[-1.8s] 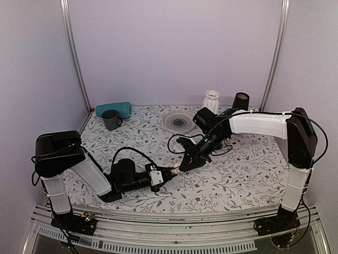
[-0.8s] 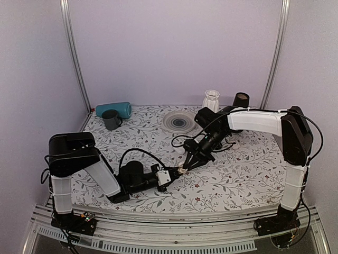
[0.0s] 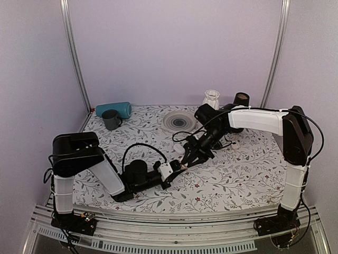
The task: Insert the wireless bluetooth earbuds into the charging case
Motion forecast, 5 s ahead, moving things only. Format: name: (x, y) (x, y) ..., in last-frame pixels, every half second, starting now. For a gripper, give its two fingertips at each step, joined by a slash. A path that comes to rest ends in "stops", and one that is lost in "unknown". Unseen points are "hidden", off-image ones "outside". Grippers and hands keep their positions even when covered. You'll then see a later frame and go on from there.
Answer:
cream earbud charging case: (183, 165) (185, 160) (186, 156) (183, 145) (179, 139) stops
robot's left gripper: (182, 166)/(184, 170) (184, 162)/(186, 167) (184, 159)/(186, 163) (179, 150)/(181, 153) (177, 143)/(178, 147) (176, 144)/(176, 148) (177, 146)/(177, 150) (178, 146)/(177, 150) (177, 145)/(176, 149) (177, 147)/(177, 151) (176, 144)/(177, 148)
robot's right gripper: (182, 163)/(187, 166) (181, 154)/(189, 159) (184, 151)/(193, 155) (191, 128)/(196, 128) (193, 125)/(198, 120) (180, 130)/(185, 120) (176, 129)/(181, 116) (174, 131)/(179, 117) (175, 134)/(179, 120) (178, 122)/(181, 113) (184, 131)/(180, 129)

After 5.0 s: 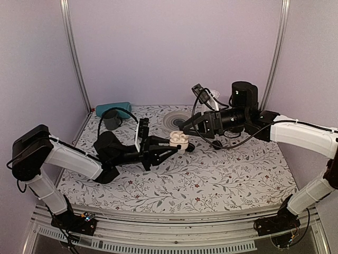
cream earbud charging case: (179, 141) (178, 139) (176, 137) (172, 138) (165, 143) (158, 147) (156, 149) stops
robot's left gripper: (176, 144)/(177, 148) (176, 143)/(176, 147) (175, 140)/(175, 144) (169, 136)/(170, 138) (160, 135)/(162, 135) (153, 147)/(156, 147) (151, 150)/(156, 149) (148, 148)/(156, 146) (136, 133)/(150, 133) (120, 123)/(135, 125) (103, 125)/(121, 125)
robot's right gripper: (184, 131)/(180, 129) (184, 132)/(179, 130) (183, 134)/(180, 132) (189, 126)/(193, 122) (199, 117)/(207, 113) (202, 118)/(210, 115) (202, 119)/(210, 115) (202, 120)/(211, 117) (206, 114)/(222, 113) (237, 127)/(255, 129) (263, 138)/(280, 142)

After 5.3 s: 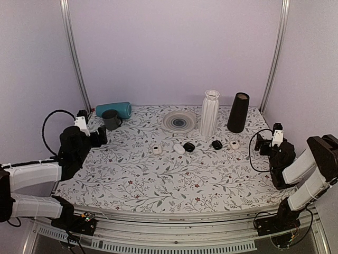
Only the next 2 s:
robot's left gripper: (86, 128)/(105, 126) (73, 140)/(91, 138) (76, 133)/(95, 134) stops

